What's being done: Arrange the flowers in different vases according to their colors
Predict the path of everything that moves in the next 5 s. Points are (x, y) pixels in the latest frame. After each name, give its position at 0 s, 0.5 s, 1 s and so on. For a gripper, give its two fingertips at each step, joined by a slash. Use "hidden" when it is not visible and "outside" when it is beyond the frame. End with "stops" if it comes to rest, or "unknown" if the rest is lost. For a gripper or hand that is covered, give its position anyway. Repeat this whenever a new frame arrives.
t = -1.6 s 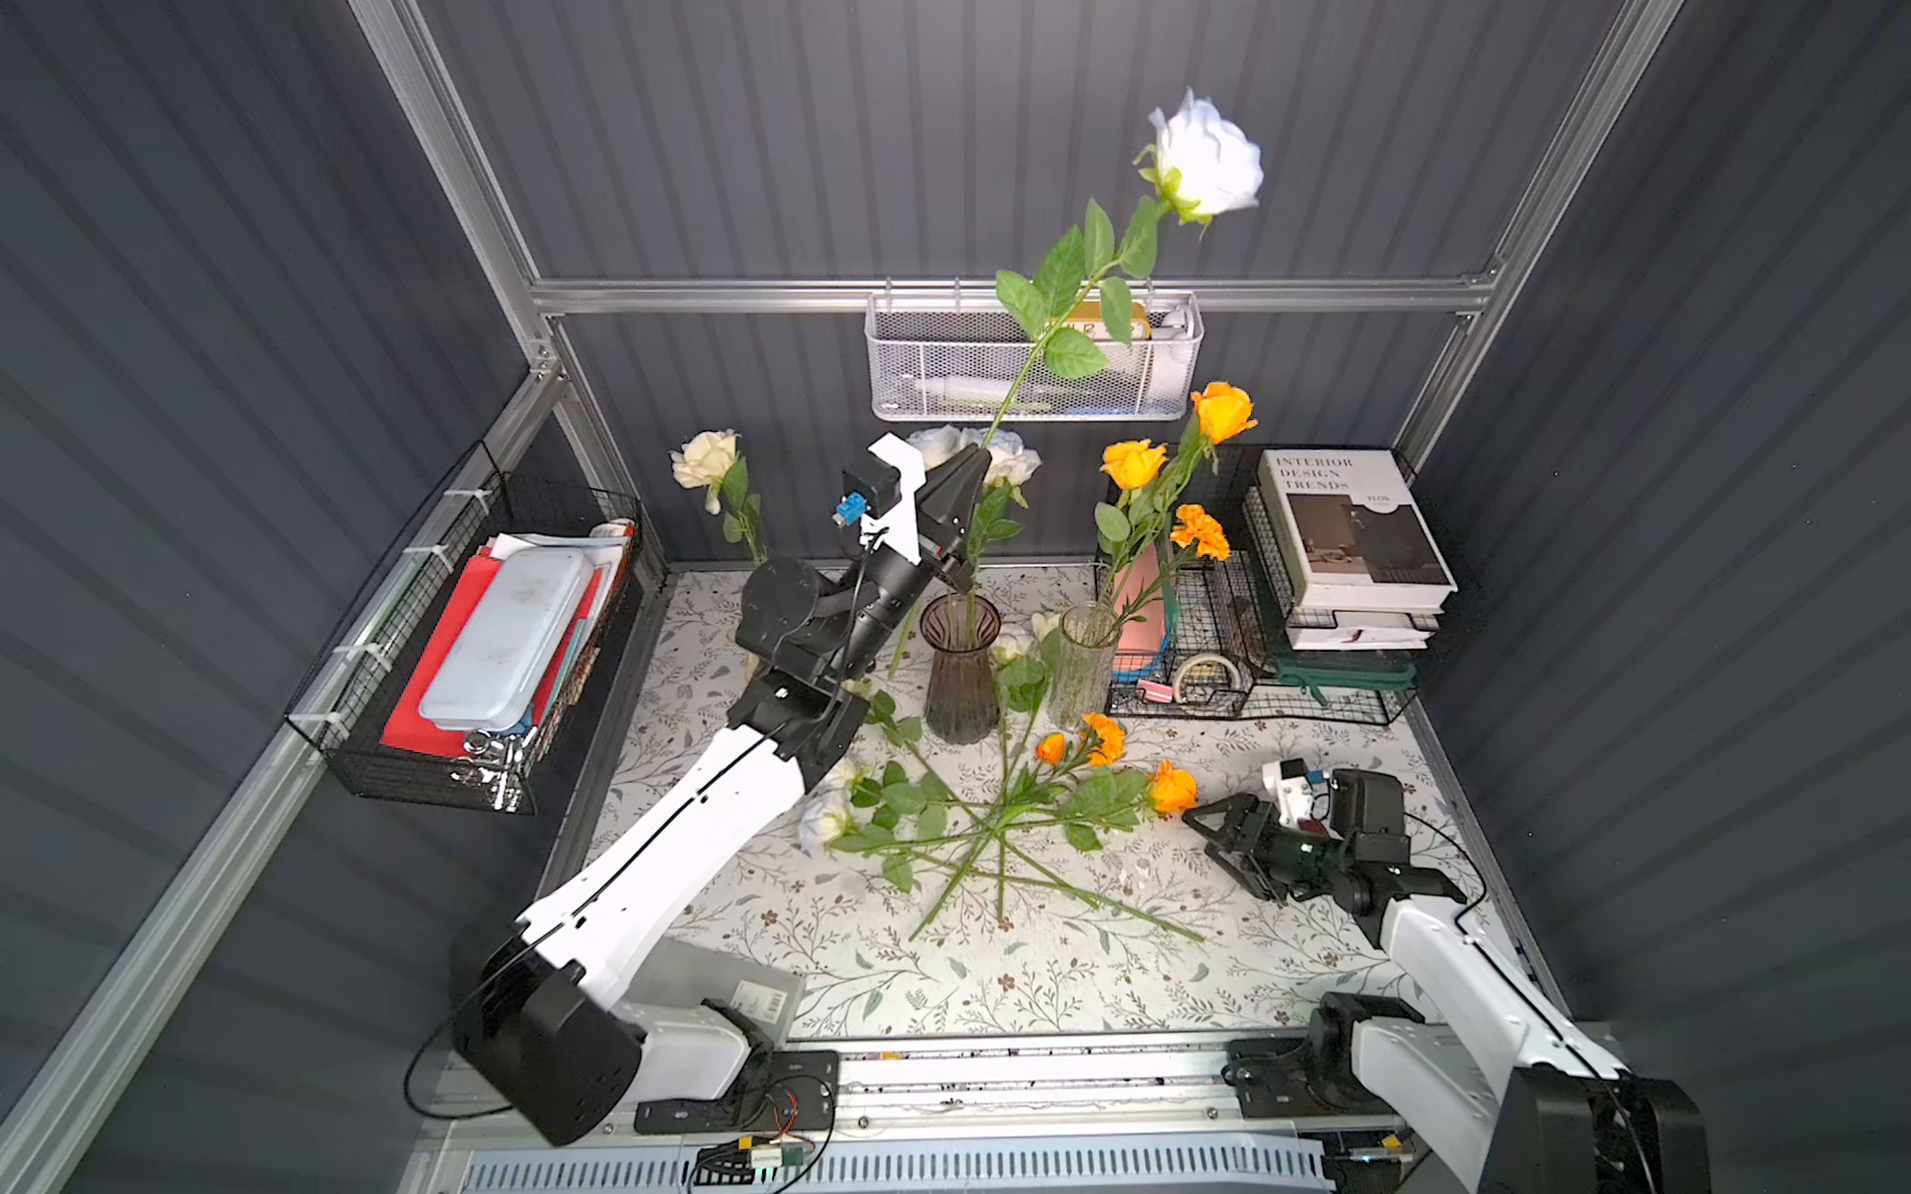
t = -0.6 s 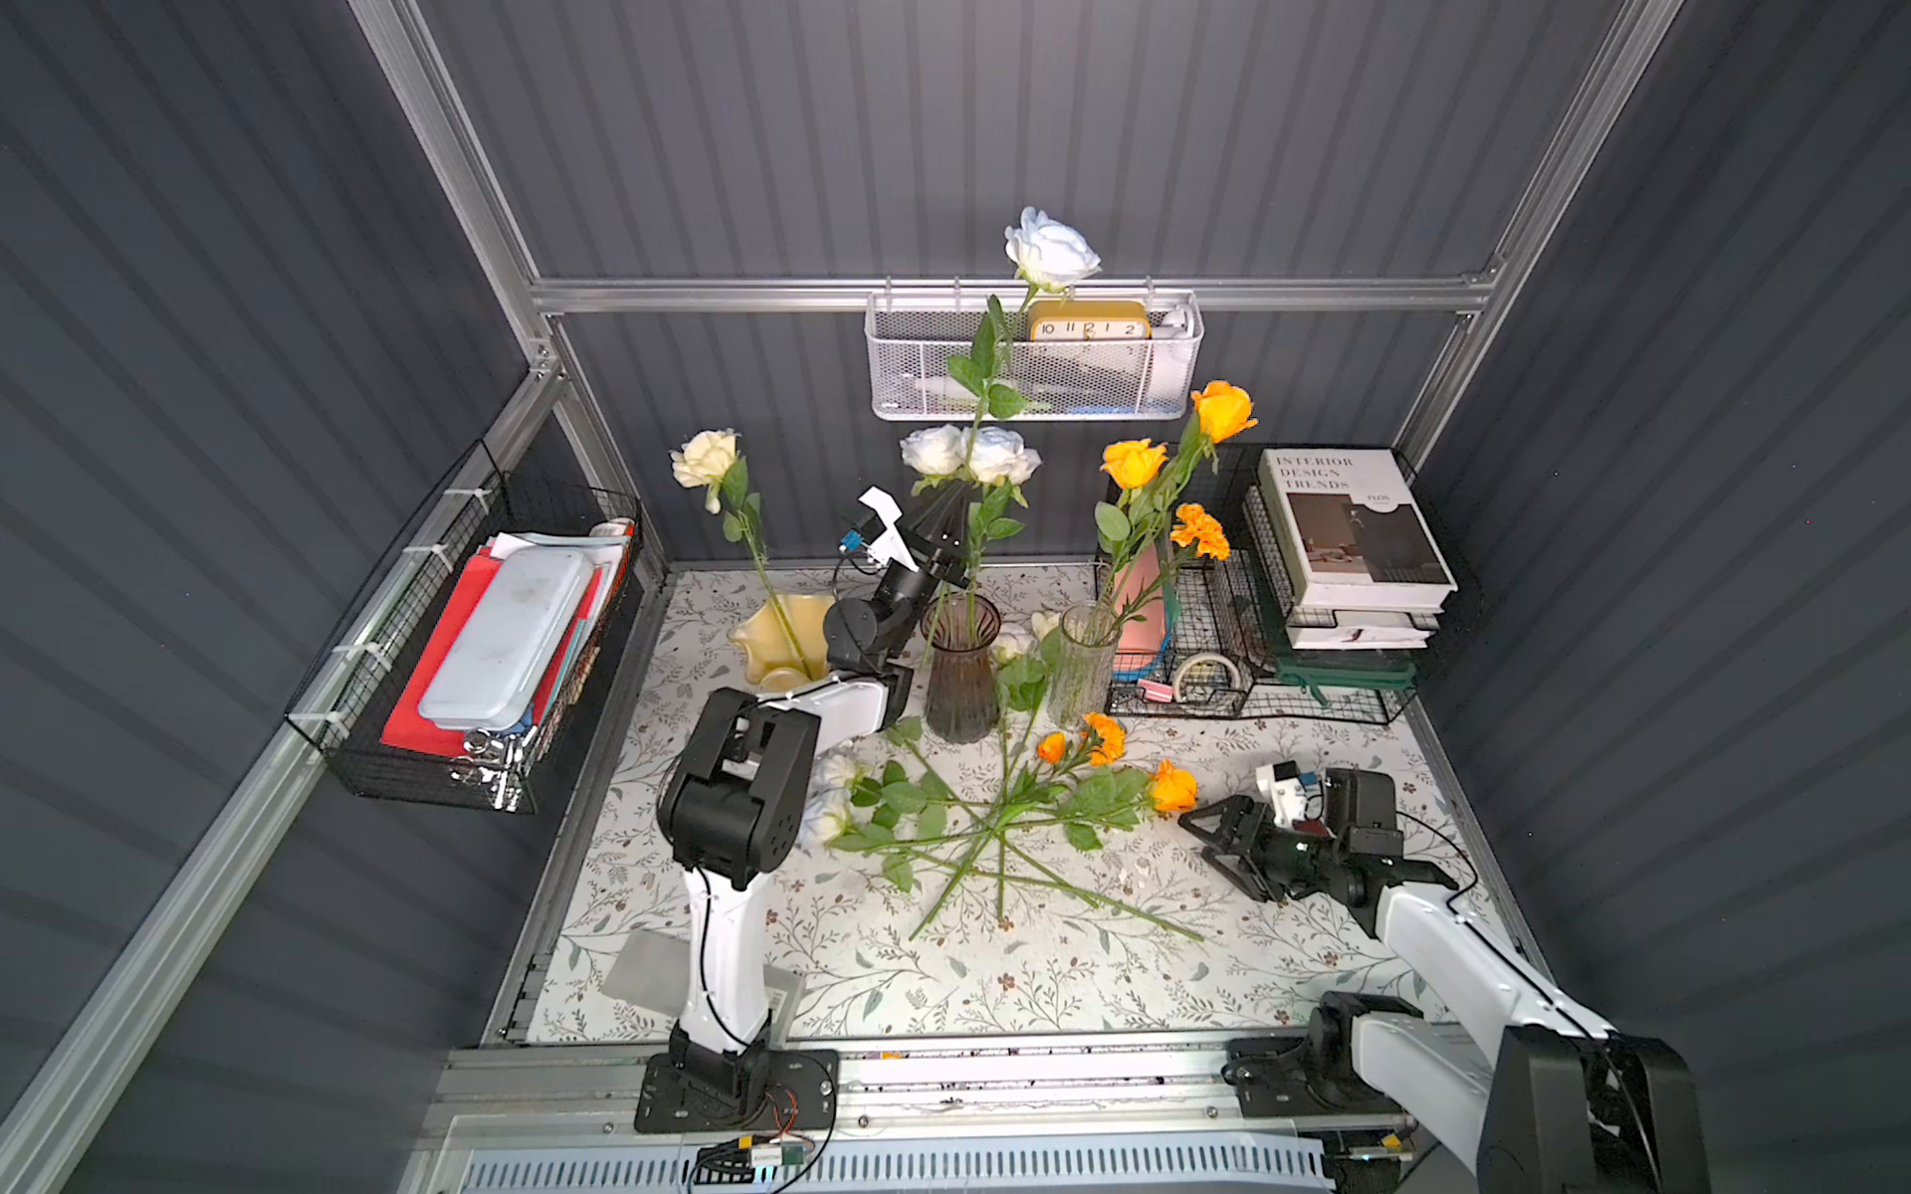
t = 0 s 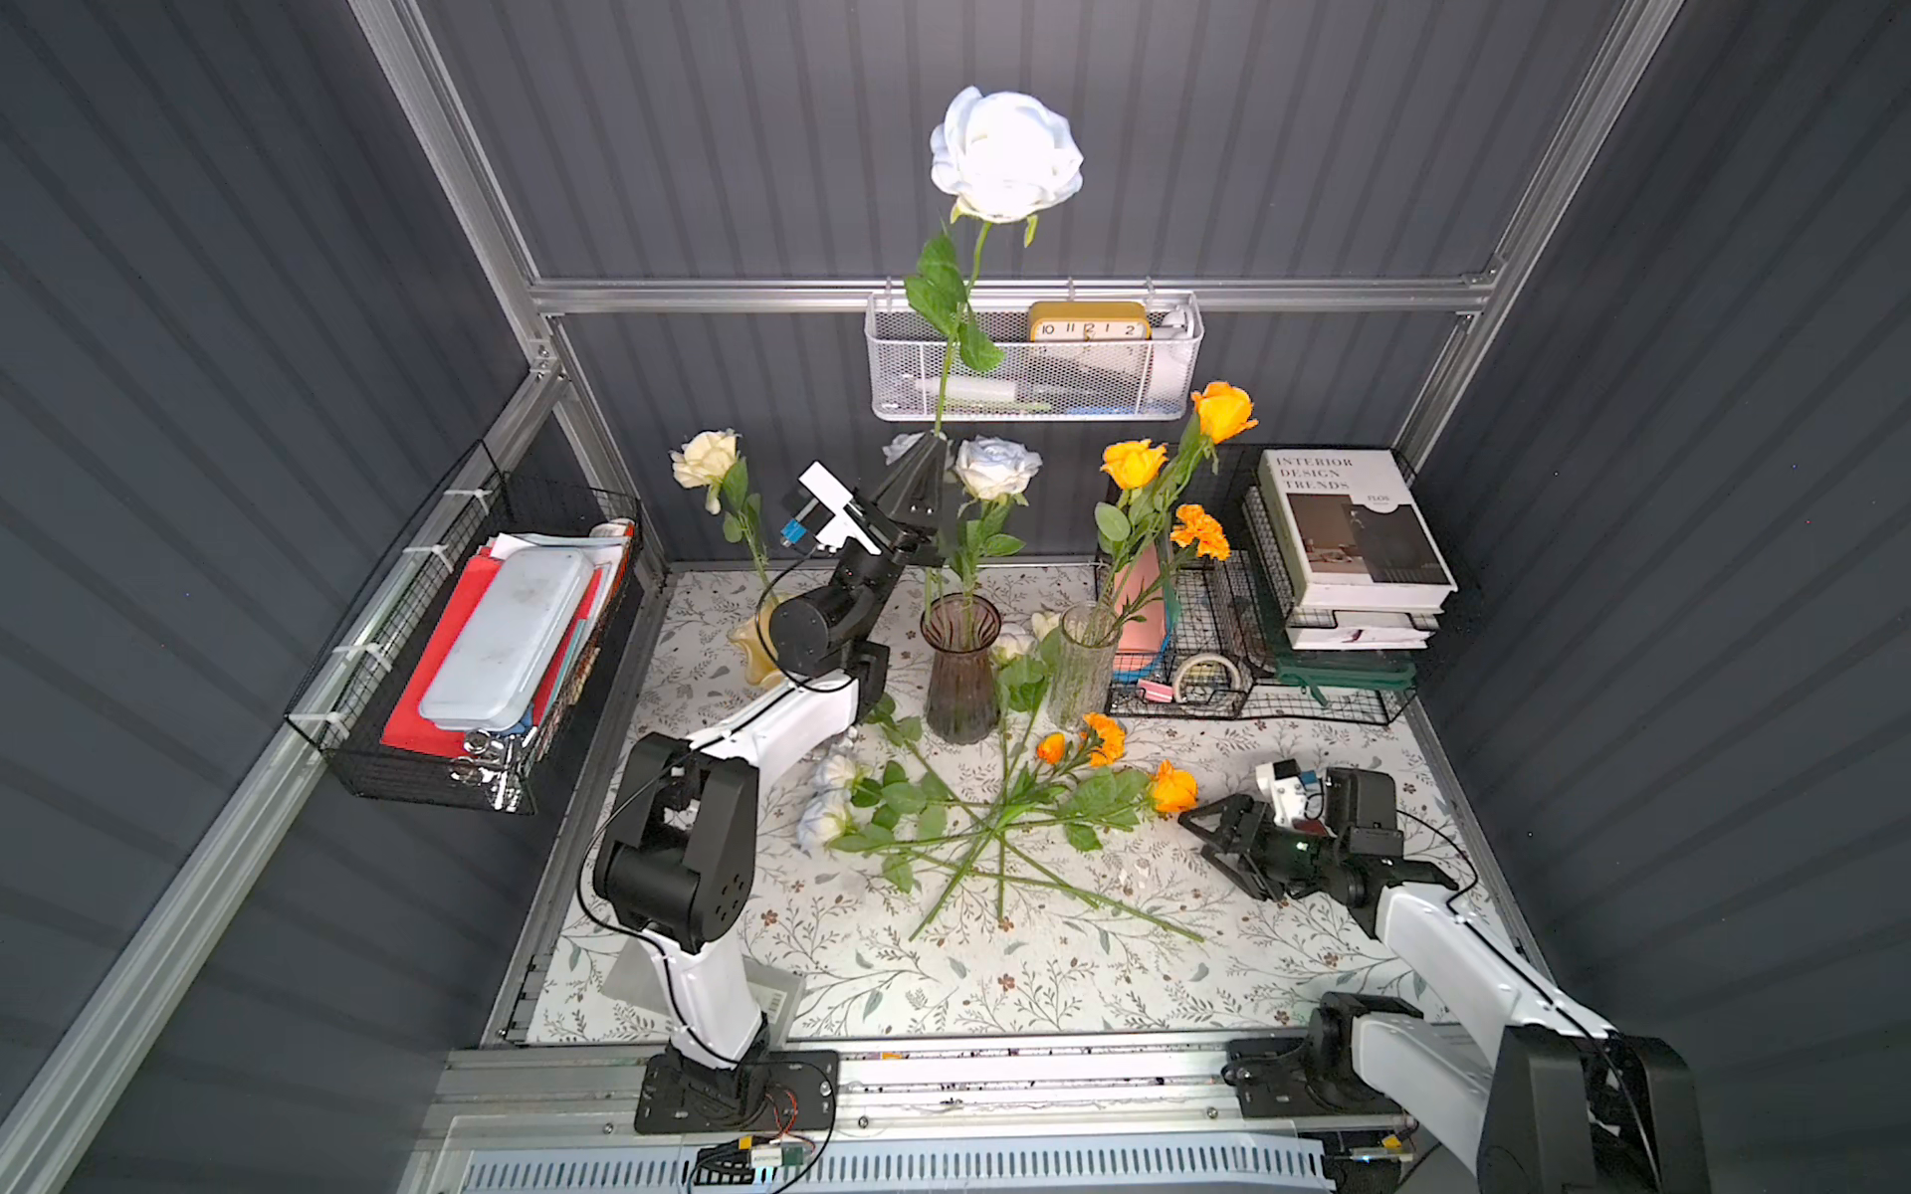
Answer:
white rose: (967, 293) (994, 384) (1020, 476) (1035, 531) stops
robot's left gripper: (937, 444)/(940, 446) (975, 473)/(977, 475) (956, 505)/(996, 531) (924, 545)/(981, 565) (950, 756)/(993, 768) (964, 795)/(1001, 811) (966, 798)/(992, 810) (991, 802)/(1003, 809) (995, 804)/(1004, 810) (1000, 797)/(1002, 799) (1032, 745)/(1033, 745)

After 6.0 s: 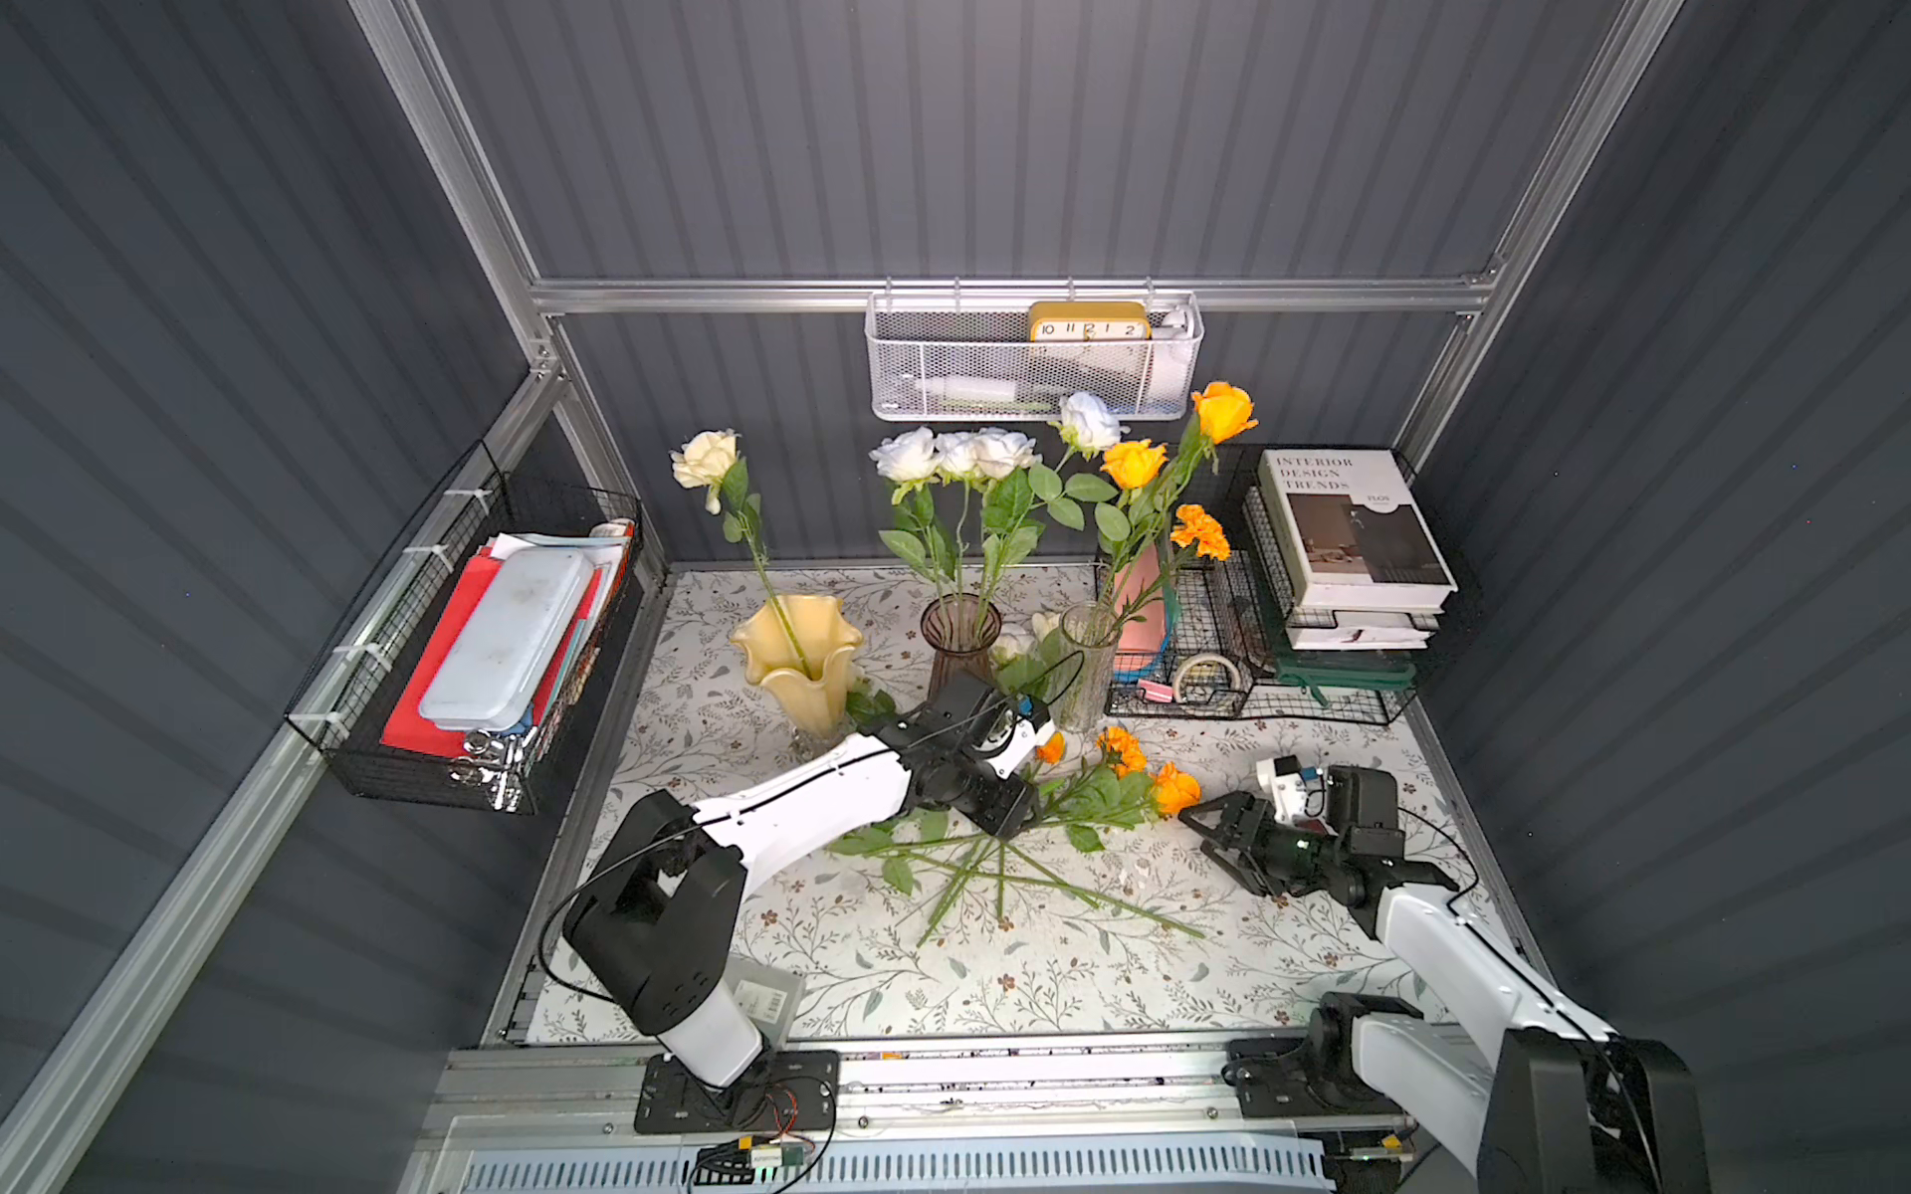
ruffled orange flower sprig: (1045, 812) (1046, 813) (1048, 815) (1048, 815) (1047, 814) (1046, 813) (1045, 812) (1043, 812) (1043, 812) (1043, 809) (1058, 761)

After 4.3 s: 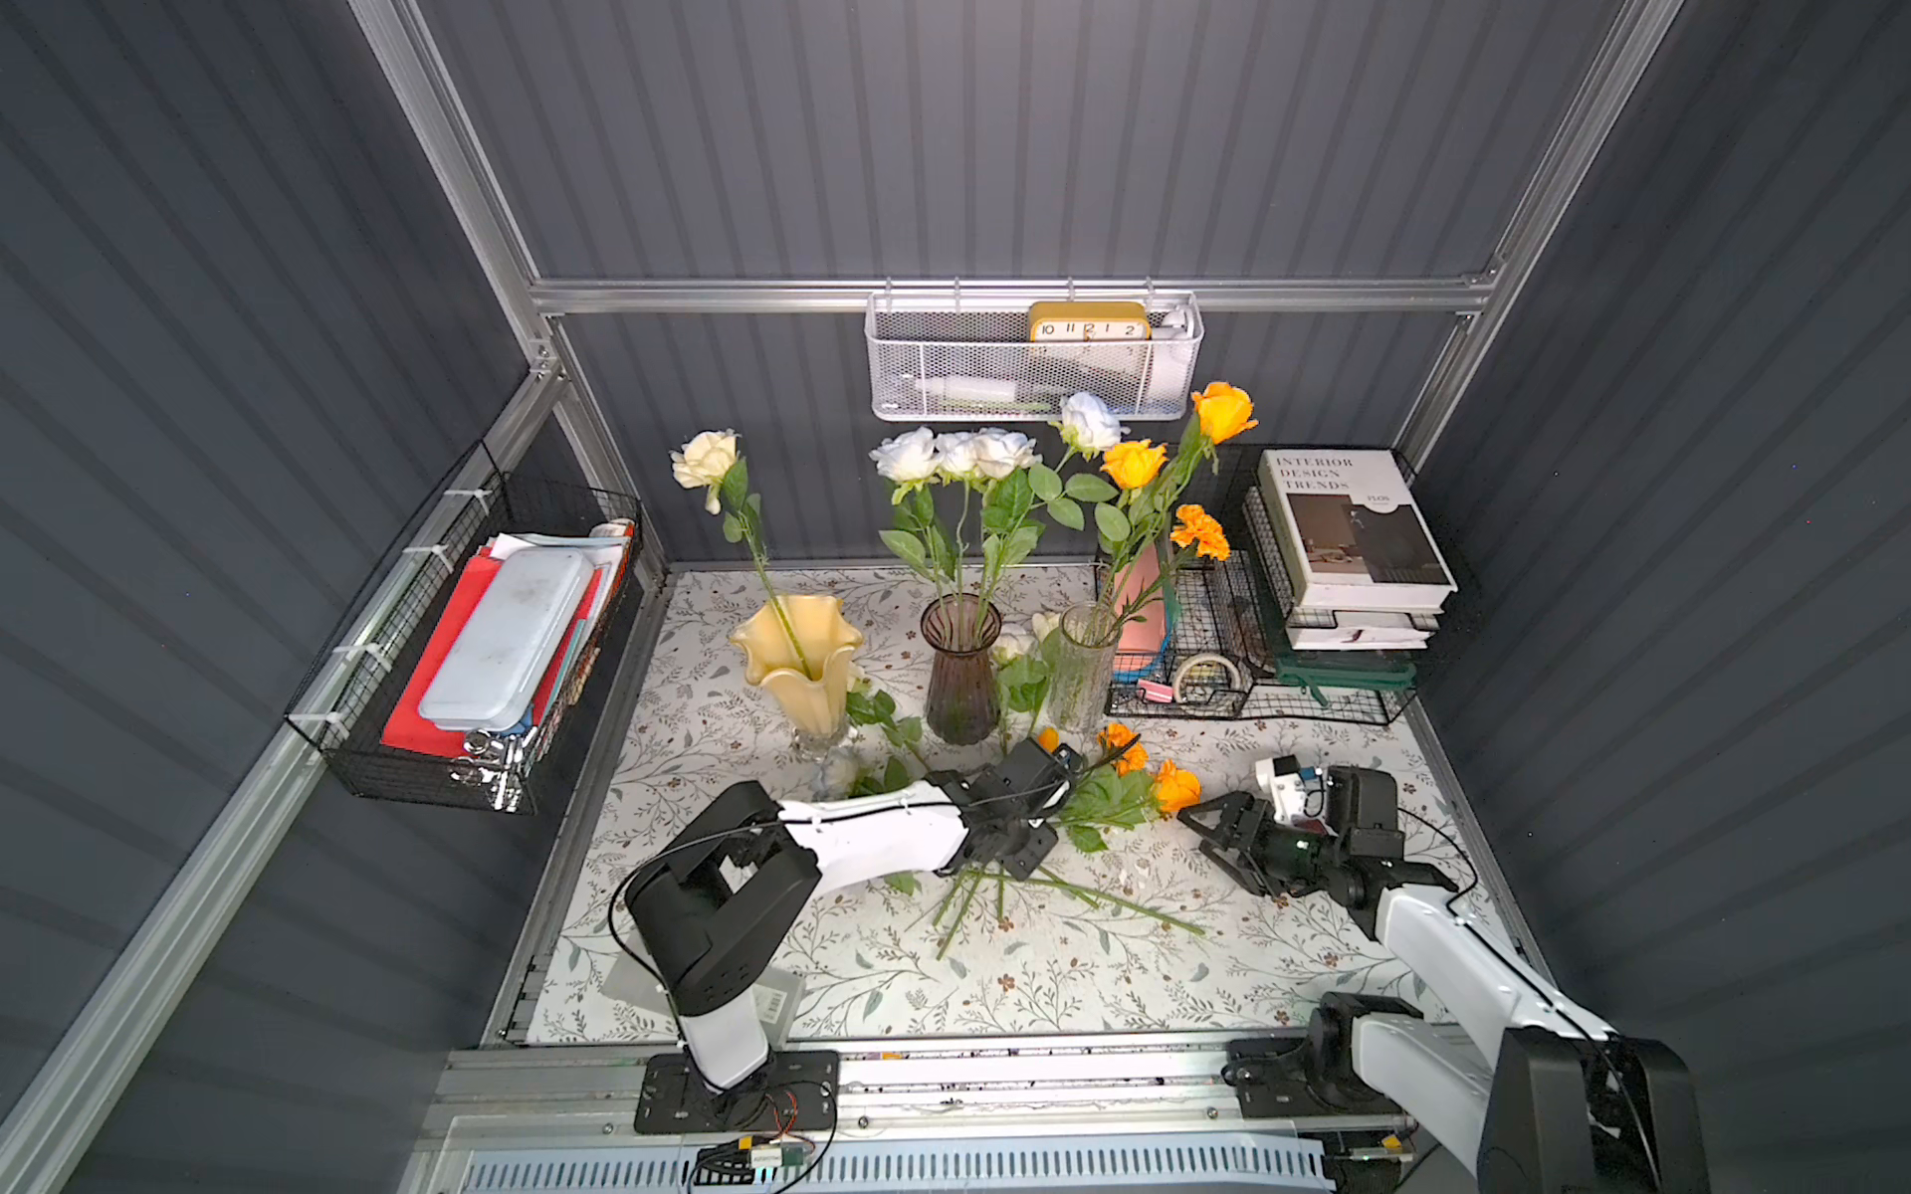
ruffled orange flower sprig: (1045, 812) (1039, 804) (1092, 686) (1115, 372) (1135, 377) (1141, 435) (1145, 552) (1144, 587) stops
robot's left gripper: (1024, 827)/(1028, 831) (1022, 815)/(1023, 816) (1060, 721)/(1061, 721) (1072, 469)/(1073, 470) (1105, 461)/(1106, 462) (1123, 501)/(1124, 501) (1108, 528)/(1127, 547) (1021, 525)/(1061, 549) (962, 749)/(998, 755) (975, 771)/(1001, 775) (993, 771)/(1015, 775)

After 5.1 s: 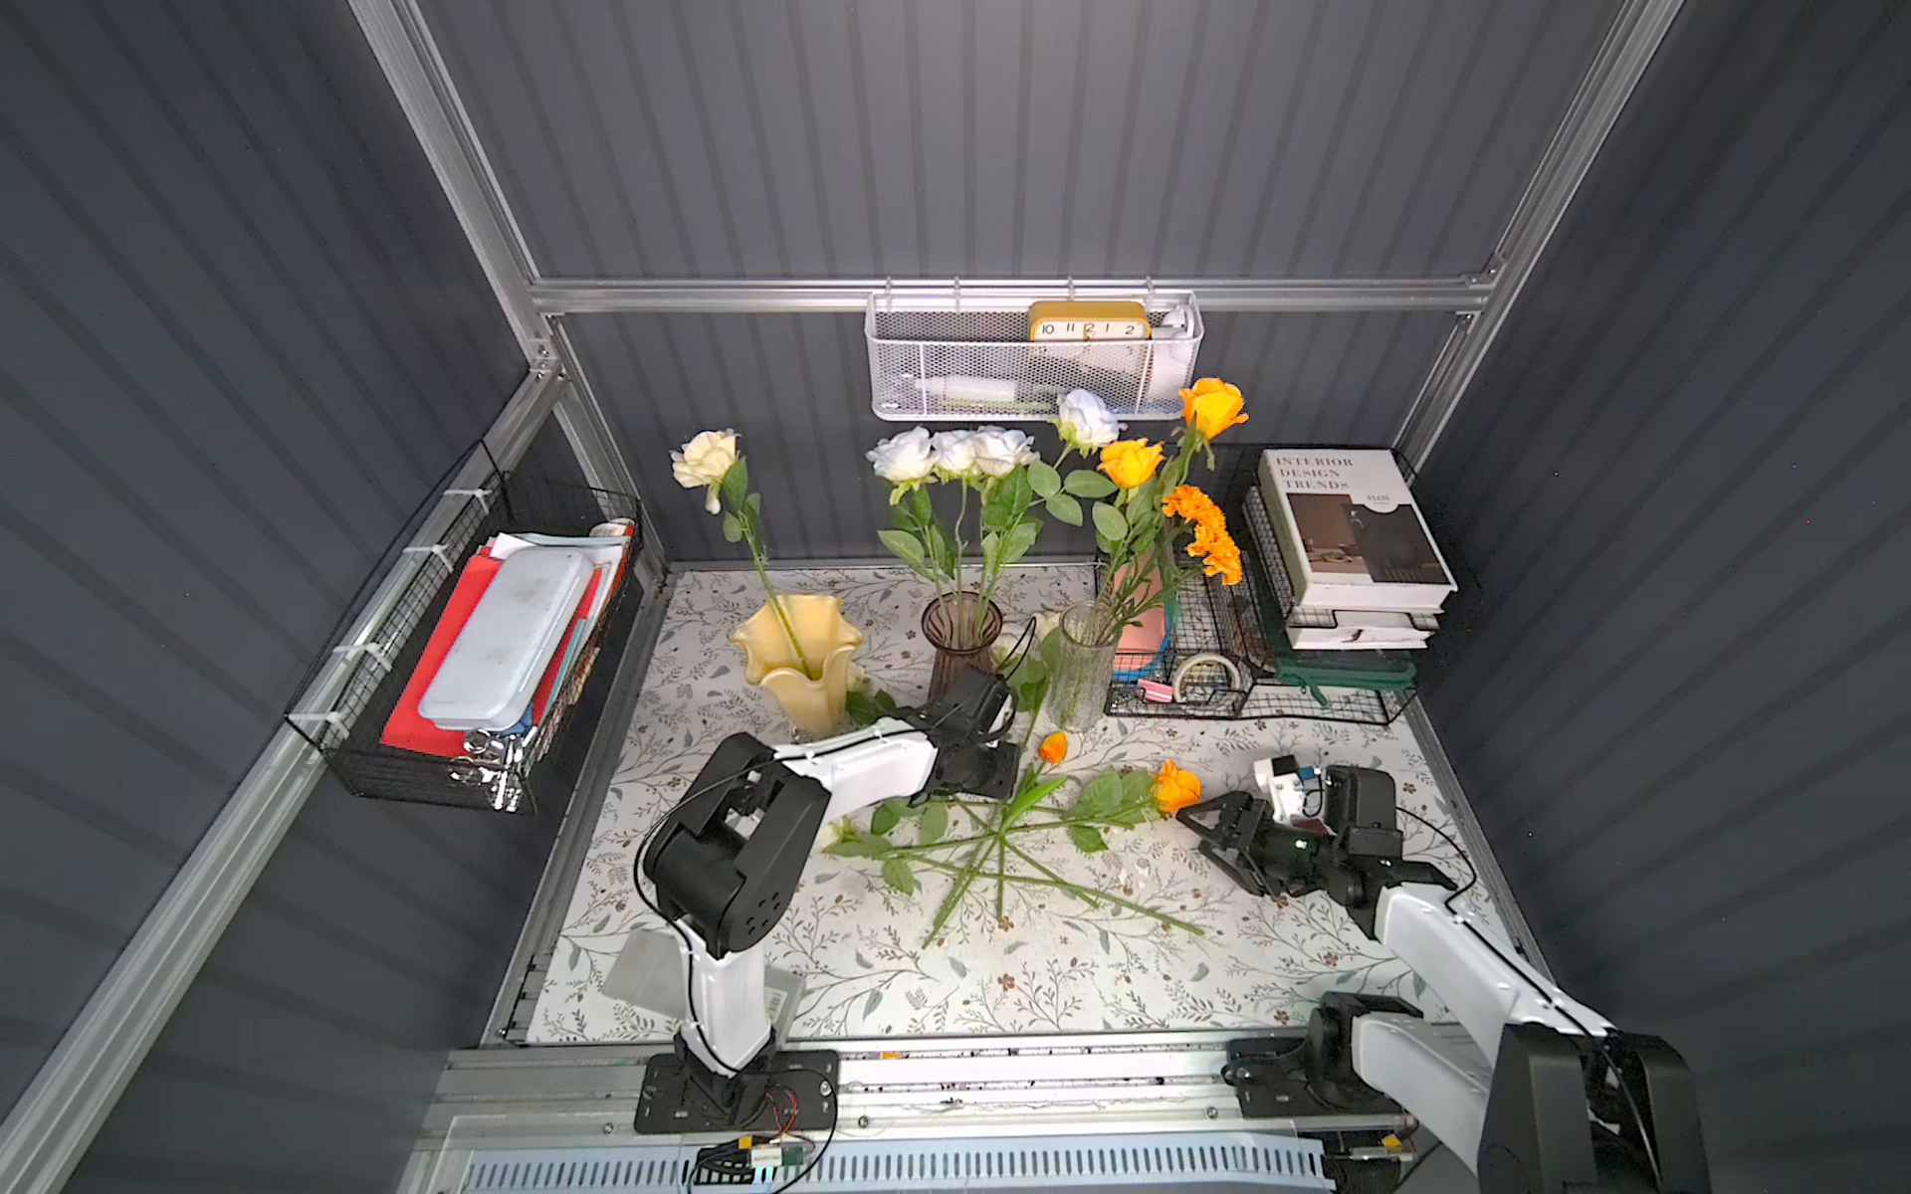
cream rose: (1012, 743) (1012, 743) (1012, 743) (1012, 743) (1012, 743) (1012, 743) (1012, 741) (1010, 719) (1003, 711) (996, 708) (986, 719)
orange tulip: (1009, 818) (1014, 820) (1015, 821) (1015, 821) (1015, 821) (1015, 821) (1013, 821) (1010, 821) (1016, 835) (1025, 853) (1027, 857)
orange rose: (1081, 809) (1081, 809) (1081, 809) (1081, 809) (1081, 809) (1080, 809) (1078, 811) (1066, 817) (1067, 839) (1071, 866) (1072, 872)
robot's left gripper: (992, 773)/(1013, 778) (1010, 783)/(1023, 786) (1002, 758)/(1009, 760) (1000, 760)/(1022, 767) (1016, 756)/(1029, 761) (1020, 758)/(1032, 763) (1021, 758)/(1023, 759) (1011, 734)/(1014, 735) (987, 724)/(989, 724) (997, 719)/(1000, 720) (982, 761)/(985, 762)

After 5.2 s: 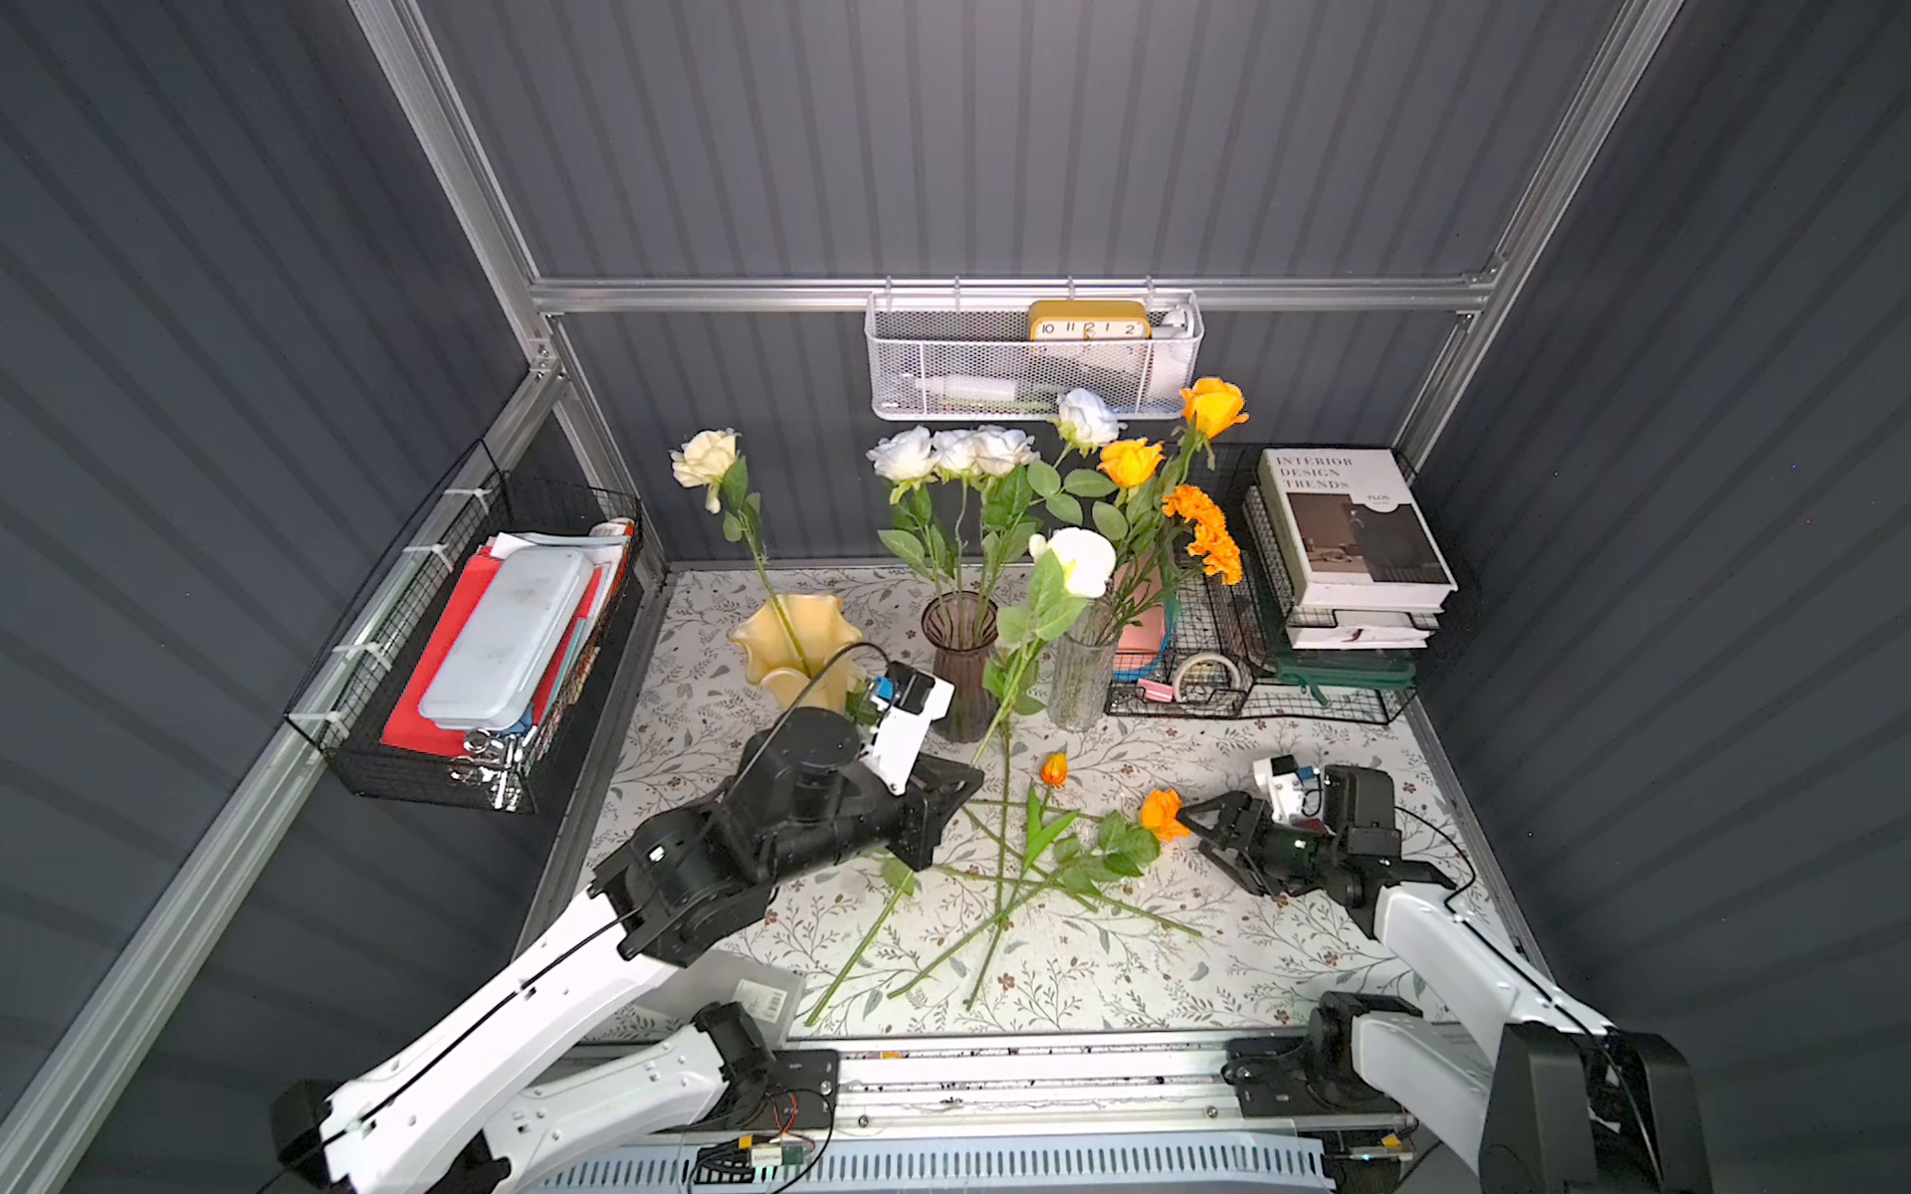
cream rose: (982, 725) (794, 269) (693, 289) (761, 478) (836, 498) stops
robot's left gripper: (971, 767)/(974, 768) (824, 449)/(829, 449) (728, 414)/(732, 414) (762, 503)/(807, 506) (720, 525)/(816, 527) (919, 735)/(978, 740) (996, 801)/(1048, 823) (999, 853)/(1035, 871) (999, 872)/(1021, 882) (1012, 867)/(1024, 873) (1014, 859)/(1016, 860)

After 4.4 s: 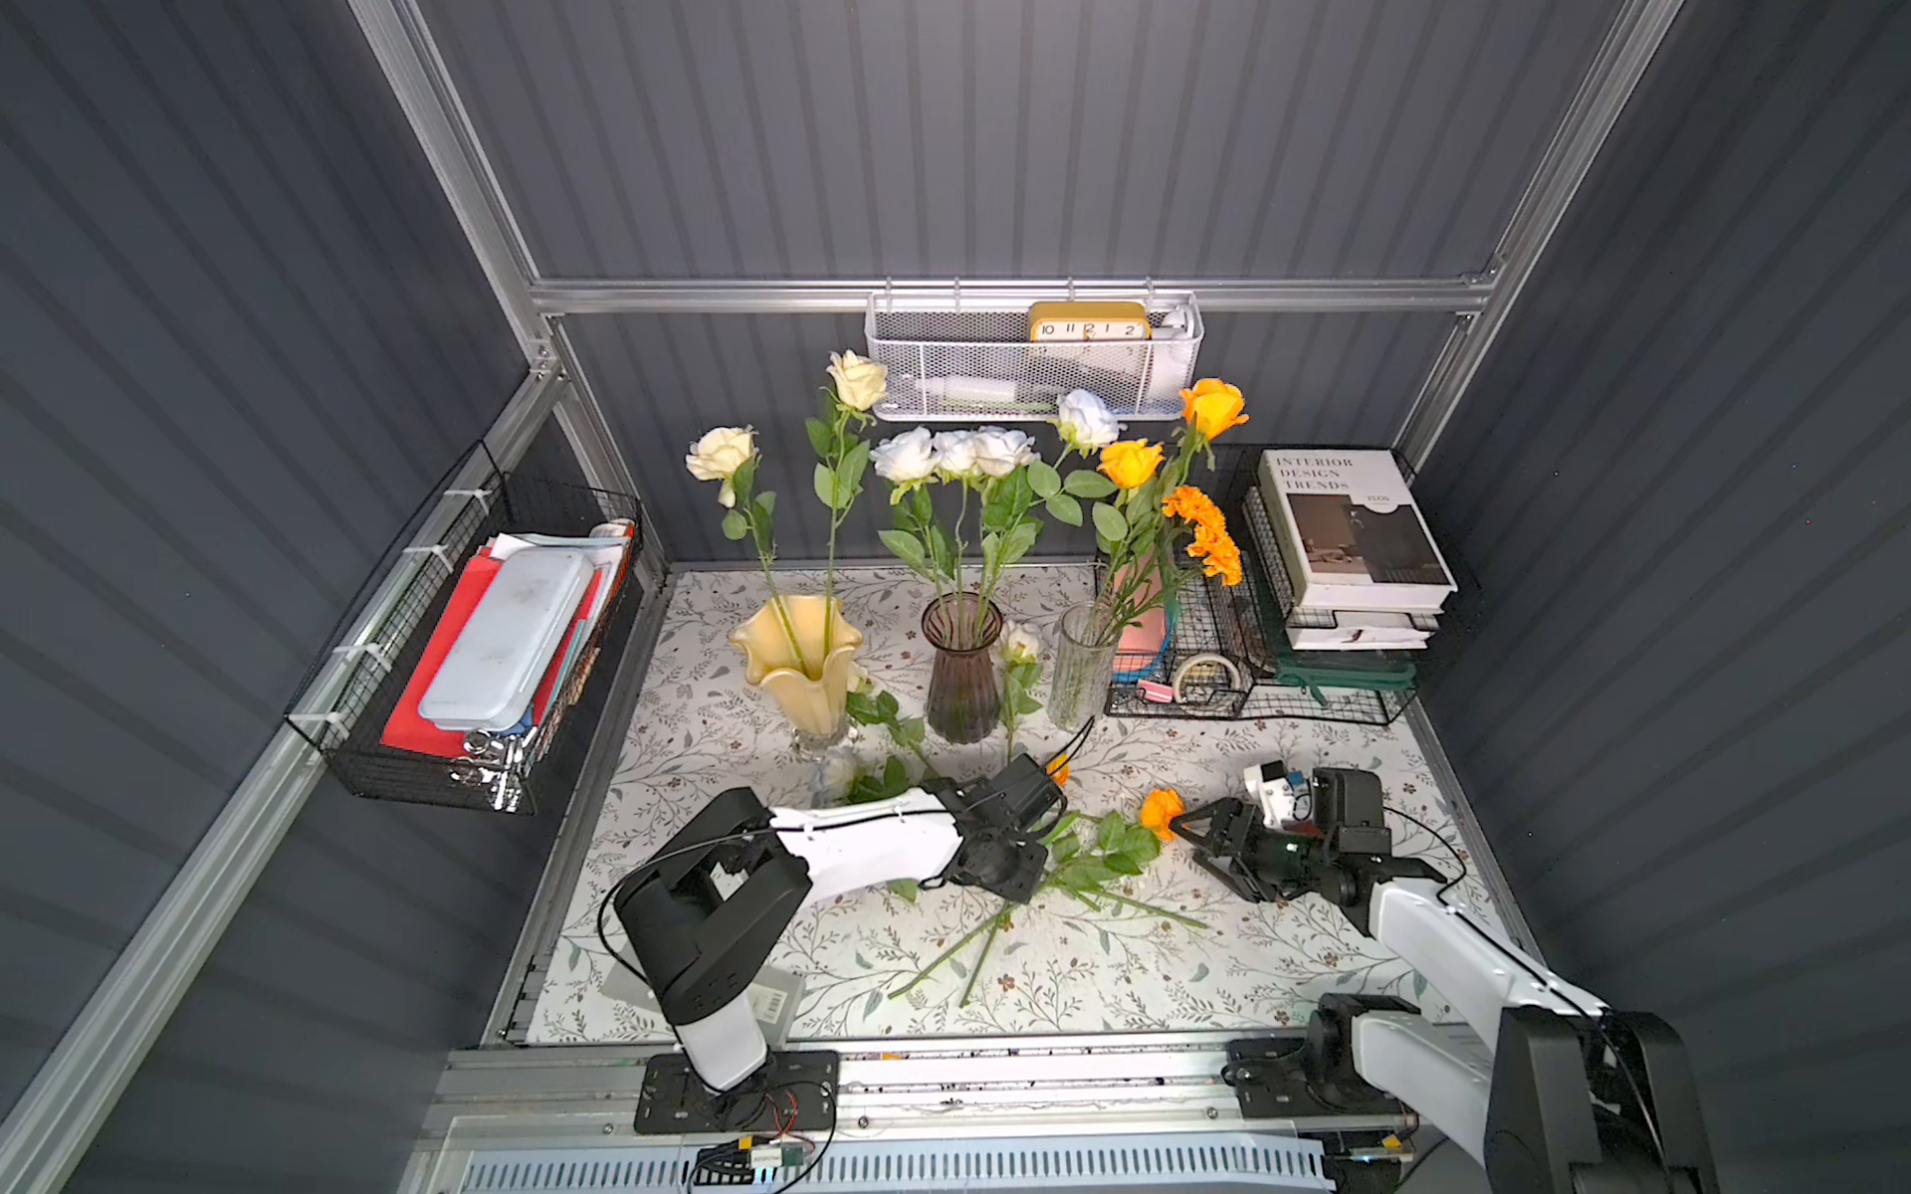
orange tulip: (1027, 857) (1031, 832) (1036, 806) (982, 603) (795, 347) (1021, 340) (1085, 395) (1102, 452) (1090, 560) (1079, 603) (1078, 603)
robot's left gripper: (1009, 868)/(1023, 875) (1013, 864)/(1017, 866) (1023, 830)/(1025, 831) (994, 616)/(996, 617) (806, 419)/(809, 419) (1020, 411)/(1022, 412) (1097, 453)/(1099, 454) (1108, 498)/(1110, 498) (1085, 532)/(1125, 560) (966, 528)/(1025, 547) (972, 724)/(1019, 726)

